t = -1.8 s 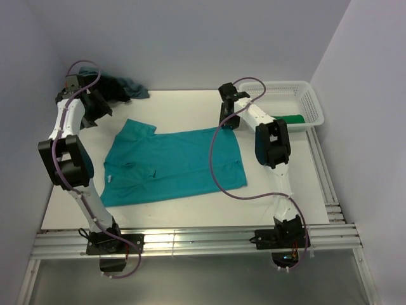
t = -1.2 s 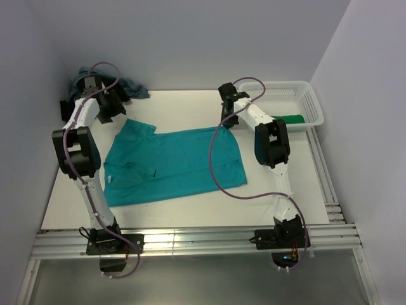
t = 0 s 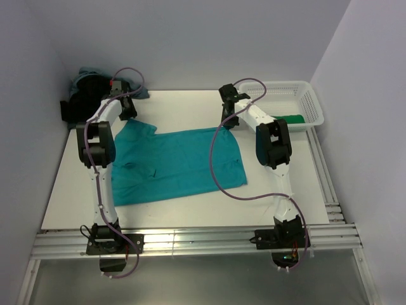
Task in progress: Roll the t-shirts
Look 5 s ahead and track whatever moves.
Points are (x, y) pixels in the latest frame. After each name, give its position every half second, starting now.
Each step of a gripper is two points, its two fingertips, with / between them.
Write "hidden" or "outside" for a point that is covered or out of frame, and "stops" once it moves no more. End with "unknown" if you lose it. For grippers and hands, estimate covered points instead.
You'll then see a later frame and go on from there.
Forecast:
robot's left gripper: (128, 119)/(134, 117) (129, 119)/(129, 119) (127, 116)/(127, 116) (129, 112)/(129, 112) (126, 115)/(126, 115) (125, 121)/(125, 121) (123, 125)/(123, 125) (122, 131)/(122, 131) (120, 132)/(120, 132) (119, 137)/(119, 137) (119, 145)/(119, 145)
robot's right gripper: (228, 129)/(228, 129) (228, 129)/(228, 129) (227, 129)/(227, 129) (226, 128)/(226, 128) (228, 129)/(228, 129) (230, 128)/(230, 128) (232, 130)/(232, 130) (233, 130)/(233, 130) (234, 130)/(234, 130) (234, 131)/(234, 131) (234, 138)/(234, 138)

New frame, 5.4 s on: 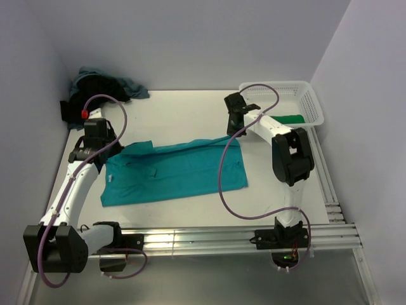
robot's left gripper: (119, 146)/(119, 146) (119, 147)/(119, 147) (119, 146)/(119, 146) (120, 151)/(120, 151) (121, 153)/(121, 153) (123, 159)/(125, 158) (121, 157)/(124, 155) (129, 153)/(142, 147) (138, 160)/(151, 154) stops
robot's right gripper: (234, 136)/(234, 136) (234, 132)/(234, 132) (233, 129)/(233, 129) (233, 132)/(233, 132) (234, 134)/(234, 134) (232, 136)/(234, 137) (230, 142)/(235, 143) (226, 135)/(234, 137) (228, 141)/(236, 143) (229, 146)/(233, 147) (231, 146)/(231, 146)

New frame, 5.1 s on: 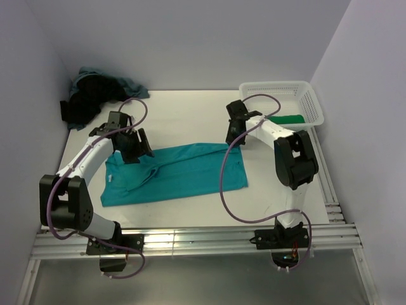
robot's left gripper: (140, 161)/(154, 155) (141, 163)/(154, 157) (125, 156)/(139, 146) (112, 162)/(123, 150) (112, 163)/(122, 151) (112, 162)/(119, 153) (114, 154)/(114, 154) (112, 154)/(112, 154) (111, 153)/(111, 153) stops
robot's right gripper: (231, 145)/(231, 145) (228, 159)/(232, 160) (231, 142)/(238, 144) (226, 143)/(233, 144) (184, 150)/(192, 151) (154, 164)/(164, 164) (149, 168)/(160, 169) (156, 174)/(156, 174) (156, 178)/(156, 178) (152, 177)/(152, 177) (146, 180)/(154, 180)

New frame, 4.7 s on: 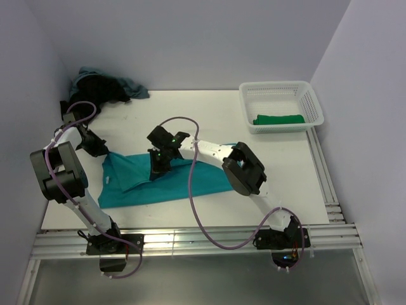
teal t-shirt: (170, 176) (170, 176) (169, 176) (169, 175) (168, 169) (172, 162) (174, 168) stops
robot's left gripper: (109, 152)/(109, 152) (104, 154)/(109, 149) (100, 169)/(108, 157) (106, 167)/(112, 158) (109, 155)/(109, 155) (131, 120)/(131, 120) (161, 111)/(171, 108) (114, 102)/(125, 93) (128, 151)/(137, 140) (131, 150)/(138, 140) (136, 139)/(140, 132)
robot's right gripper: (151, 180)/(151, 180) (151, 173)/(159, 173) (194, 140)/(202, 140) (213, 153)/(221, 152) (220, 153)/(220, 153) (216, 172)/(216, 172) (201, 171)/(206, 170) (188, 149)/(196, 149) (186, 140)/(193, 142) (185, 135)/(192, 136) (184, 138)/(188, 139)

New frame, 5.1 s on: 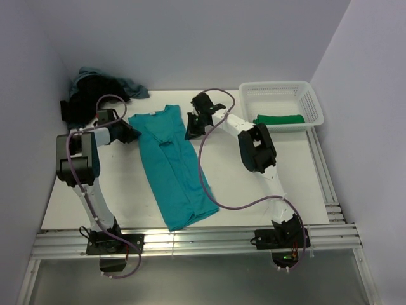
teal t-shirt: (174, 167) (176, 160) (179, 153) (180, 151) (181, 149) (181, 149) (182, 150) stops
robot's left gripper: (138, 136)/(140, 133) (153, 125)/(153, 125) (164, 114)/(165, 114) (157, 117)/(164, 109) (151, 139)/(160, 132) (156, 182)/(166, 176) (159, 195)/(168, 190) (157, 197)/(169, 191) (153, 203)/(165, 197) (154, 207)/(162, 202) (161, 206)/(163, 205)
robot's right gripper: (186, 139)/(186, 139) (195, 140)/(195, 140) (199, 129)/(199, 129) (204, 123)/(209, 126) (202, 148)/(207, 149) (199, 186)/(205, 185) (206, 197)/(209, 197) (205, 196)/(212, 195) (206, 201)/(215, 202) (205, 200)/(212, 202) (209, 204)/(209, 204)

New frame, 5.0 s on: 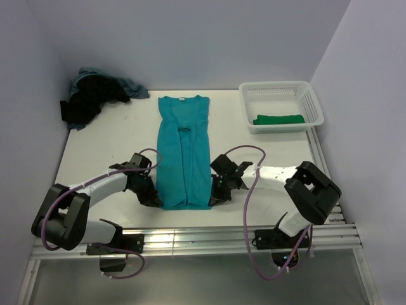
teal t-shirt: (183, 153) (183, 153) (183, 146) (183, 142) stops
robot's left gripper: (161, 206)/(162, 205) (161, 203)/(161, 203) (164, 188)/(164, 188) (161, 173)/(161, 173) (160, 168)/(160, 168) (160, 164)/(160, 164) (157, 162)/(163, 157) (152, 149)/(157, 143) (150, 155)/(159, 147) (155, 159)/(163, 154) (153, 160)/(159, 158)
robot's right gripper: (209, 205)/(209, 205) (209, 201)/(209, 201) (207, 187)/(207, 187) (207, 175)/(207, 175) (206, 169)/(206, 169) (206, 165)/(206, 165) (205, 160)/(207, 161) (208, 149)/(211, 150) (203, 152)/(209, 154) (203, 161)/(211, 164) (203, 163)/(209, 165)

